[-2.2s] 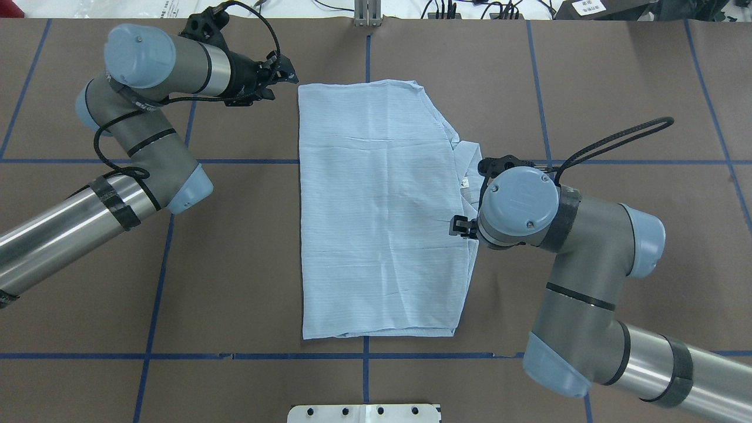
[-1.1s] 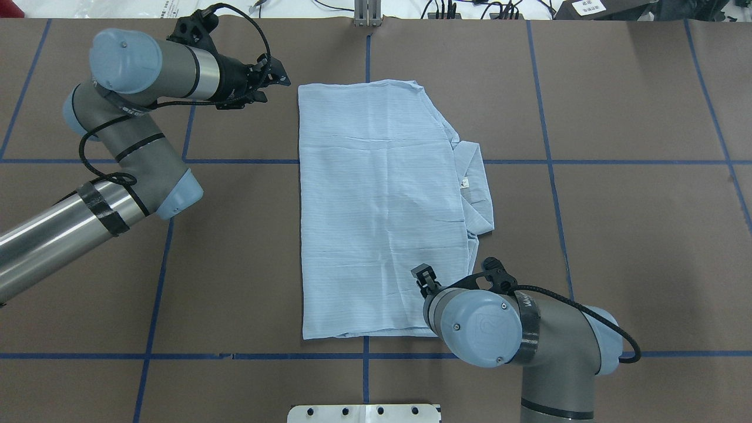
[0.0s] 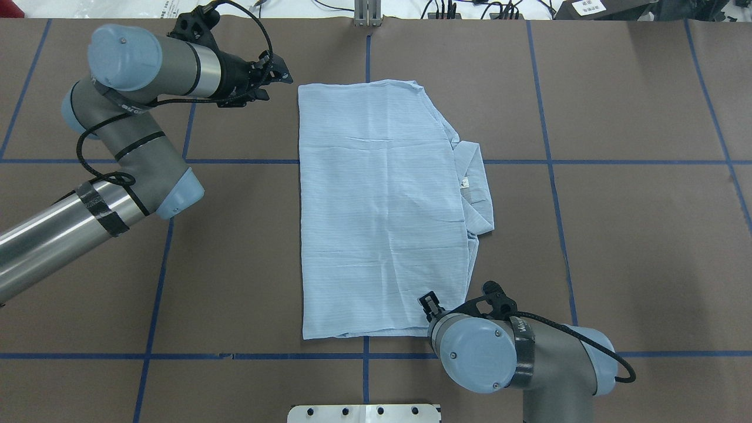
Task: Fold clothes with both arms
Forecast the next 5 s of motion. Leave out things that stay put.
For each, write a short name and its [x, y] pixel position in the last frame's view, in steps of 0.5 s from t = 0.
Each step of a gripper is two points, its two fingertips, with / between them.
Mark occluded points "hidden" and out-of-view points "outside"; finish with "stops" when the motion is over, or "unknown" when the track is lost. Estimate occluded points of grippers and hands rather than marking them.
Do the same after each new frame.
light blue shirt: [385, 211] [385, 211] [385, 211] [385, 211] [386, 220] [387, 224] [387, 224] [387, 224] [387, 224] [387, 224] [392, 230]
robot's left gripper: [269, 95]/[290, 79] [268, 95]/[289, 79] [265, 97]/[287, 81] [268, 108]/[289, 91] [275, 195]/[297, 177] [282, 280]/[304, 261] [286, 330]/[308, 312] [290, 347]/[311, 330] [295, 348]/[310, 336] [305, 348]/[305, 348] [314, 347]/[314, 347]
robot's right gripper: [431, 309]/[452, 344] [437, 318]/[448, 336] [440, 323]/[441, 325] [436, 322]/[437, 322] [435, 340]/[436, 341] [437, 346]/[438, 347] stops

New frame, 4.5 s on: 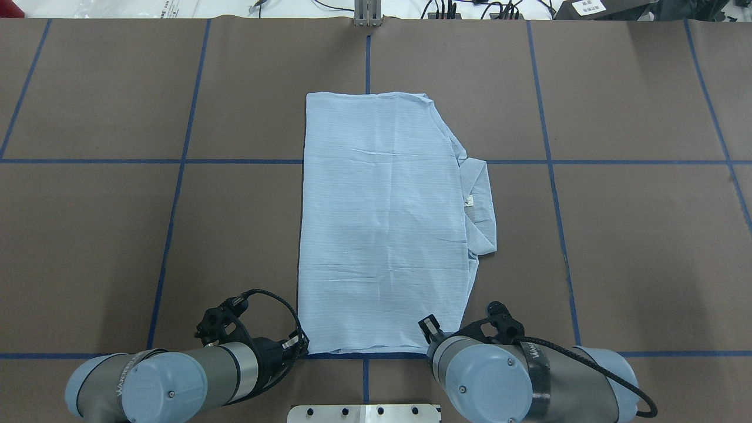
light blue shirt: [387, 224] [392, 231] [393, 210] [390, 188] [385, 175] [382, 165] [371, 149] stops
robot's left gripper: [305, 349]/[305, 348] [315, 346]/[315, 346] [320, 260]/[320, 260] [305, 159]/[306, 158] [305, 110]/[305, 110] [307, 93]/[307, 92] [289, 80]/[297, 73] [252, 68]/[284, 48] [171, 77]/[208, 75] [53, 90]/[91, 100] outside
robot's right gripper: [437, 347]/[437, 347] [442, 350]/[442, 351] [448, 296]/[448, 297] [447, 191]/[448, 192] [427, 125]/[428, 125] [423, 106]/[423, 106] [432, 78]/[447, 93] [467, 58]/[498, 83] [566, 73]/[608, 85] [673, 100]/[721, 105] outside

